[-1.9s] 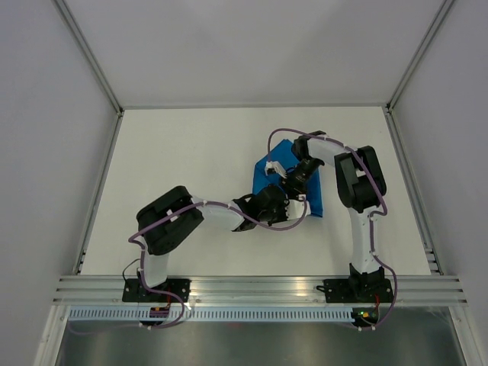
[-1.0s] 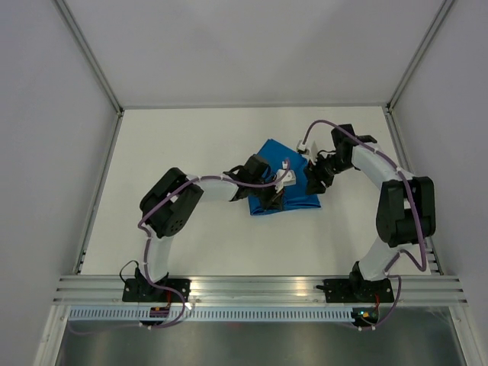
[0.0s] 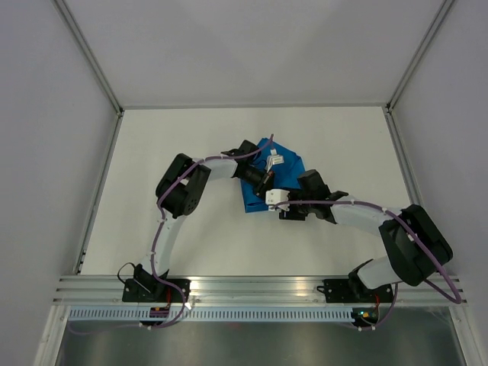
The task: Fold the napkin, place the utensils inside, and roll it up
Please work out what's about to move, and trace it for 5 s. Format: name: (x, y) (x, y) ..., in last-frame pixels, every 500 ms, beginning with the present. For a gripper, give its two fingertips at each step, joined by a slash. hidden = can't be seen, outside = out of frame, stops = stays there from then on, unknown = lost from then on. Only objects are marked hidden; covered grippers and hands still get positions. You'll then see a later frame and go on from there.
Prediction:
blue napkin: (274, 179) (271, 180) (268, 178) (268, 180) (273, 187) (280, 191) (280, 191) (280, 191) (279, 192) stops
robot's left gripper: (278, 206)/(278, 206) (275, 205)/(275, 205) (272, 204)/(273, 204) (265, 188)/(268, 190) (234, 162)/(241, 164) (266, 192)/(273, 202) (275, 215)/(279, 226) (283, 217)/(284, 220) (285, 221)/(285, 221) (284, 221)/(284, 221) (282, 218)/(282, 218)
robot's right gripper: (287, 212)/(287, 198) (281, 204)/(280, 195) (278, 204)/(278, 202) (278, 206)/(277, 204) (283, 214)/(282, 213) (286, 219)/(285, 218) (287, 220)/(286, 219) (287, 220)/(287, 219) (288, 219)/(288, 217) (296, 187)/(297, 181) (300, 207)/(303, 193)

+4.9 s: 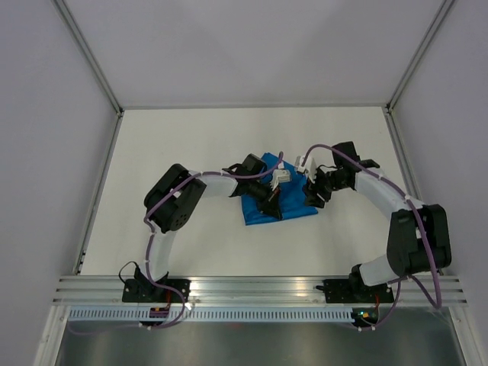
robot's left gripper: (282, 218)/(282, 218) (280, 220)/(280, 220) (279, 220)/(279, 220) (274, 213)/(276, 215) (251, 180)/(257, 183) (242, 186)/(250, 191) (274, 215)/(279, 225) (280, 215)/(281, 219) (282, 216)/(283, 219) (284, 216)/(285, 218) (287, 214)/(287, 215)
robot's right gripper: (303, 203)/(306, 191) (288, 226)/(287, 210) (280, 221)/(280, 215) (278, 219)/(278, 215) (278, 216)/(277, 214) (280, 216)/(280, 215) (282, 218)/(281, 217) (282, 217)/(282, 217) (283, 217)/(283, 216) (286, 204)/(286, 199) (309, 197)/(312, 188)

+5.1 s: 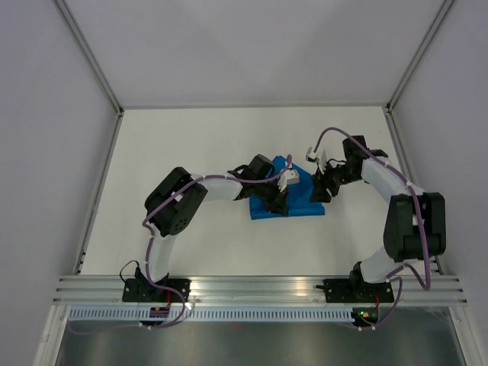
blue napkin: (286, 193) (283, 195) (281, 198) (280, 198) (282, 198) (285, 201) (286, 201) (287, 200) (287, 199) (286, 201) (285, 206)
robot's left gripper: (287, 214)/(287, 215) (284, 216)/(284, 217) (281, 221)/(281, 221) (273, 209)/(276, 212) (253, 191)/(259, 196) (277, 210)/(282, 220) (282, 213)/(285, 224) (288, 218)/(289, 223) (288, 215)/(290, 219) (289, 216)/(289, 218) (288, 225)/(288, 225)
robot's right gripper: (309, 200)/(312, 190) (294, 223)/(296, 207) (289, 220)/(289, 216) (288, 221)/(288, 217) (289, 217)/(289, 215) (291, 220)/(291, 219) (292, 222)/(292, 221) (294, 221)/(294, 220) (296, 200)/(298, 193) (305, 209)/(310, 195) (293, 226)/(295, 210)

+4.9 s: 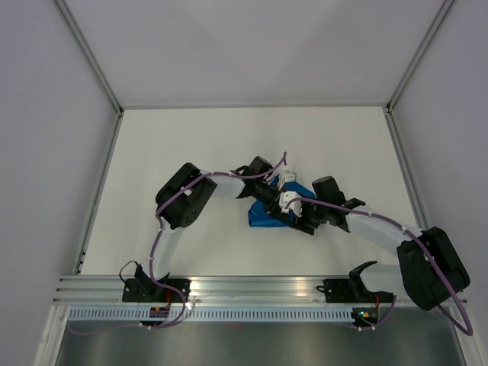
robot's left gripper: (288, 223)/(289, 224) (286, 225)/(287, 225) (276, 209)/(279, 212) (266, 196)/(272, 203) (278, 218)/(282, 229) (285, 215)/(289, 226) (289, 220)/(291, 225) (290, 219)/(291, 223) (289, 216)/(290, 218) (286, 218)/(287, 219) (284, 222)/(285, 222)
robot's right gripper: (294, 227)/(297, 210) (291, 225)/(291, 220) (290, 223)/(290, 219) (290, 220)/(290, 218) (290, 224)/(290, 223) (291, 224)/(291, 224) (293, 224)/(293, 222) (295, 194)/(299, 185) (306, 203)/(313, 189) (296, 229)/(299, 211) (292, 225)/(293, 215)

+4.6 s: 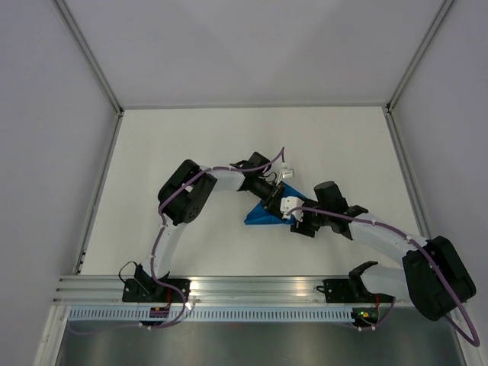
blue napkin: (284, 208) (283, 208) (282, 208) (282, 209) (288, 216) stops
robot's left gripper: (285, 220)/(286, 220) (284, 222)/(285, 223) (279, 197)/(283, 201) (256, 179)/(263, 185) (279, 214)/(283, 225) (284, 218)/(287, 229) (287, 221)/(289, 228) (291, 222)/(293, 228) (291, 220)/(292, 225) stops
robot's right gripper: (294, 228)/(296, 211) (292, 223)/(292, 217) (291, 221)/(291, 217) (293, 220)/(292, 218) (296, 227)/(295, 226) (296, 227)/(295, 226) (296, 227)/(296, 226) (298, 220)/(298, 216) (307, 193)/(311, 184) (303, 225)/(307, 207) (295, 226)/(297, 212)

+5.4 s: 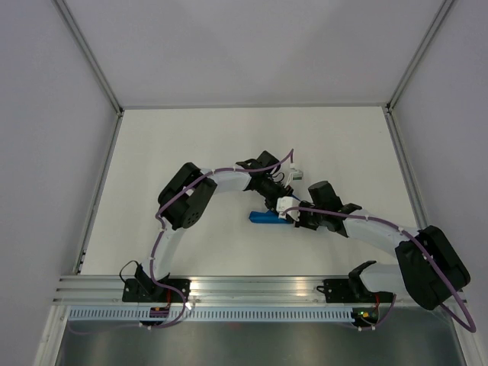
robot's left gripper: (289, 219)/(290, 221) (278, 198)/(283, 202) (269, 189)/(277, 197) (282, 211)/(286, 223) (285, 215)/(287, 223) (290, 216)/(291, 222) (292, 216)/(293, 221) (293, 211)/(294, 214) (291, 217)/(292, 218) (290, 221)/(291, 221) (287, 219)/(289, 220)
robot's right gripper: (295, 221)/(296, 218) (293, 217)/(294, 214) (292, 215)/(292, 213) (291, 221)/(291, 220) (292, 222)/(292, 221) (294, 219)/(295, 215) (310, 174)/(317, 166) (317, 188)/(326, 174) (300, 223)/(303, 207) (294, 225)/(296, 210) (291, 221)/(291, 215)

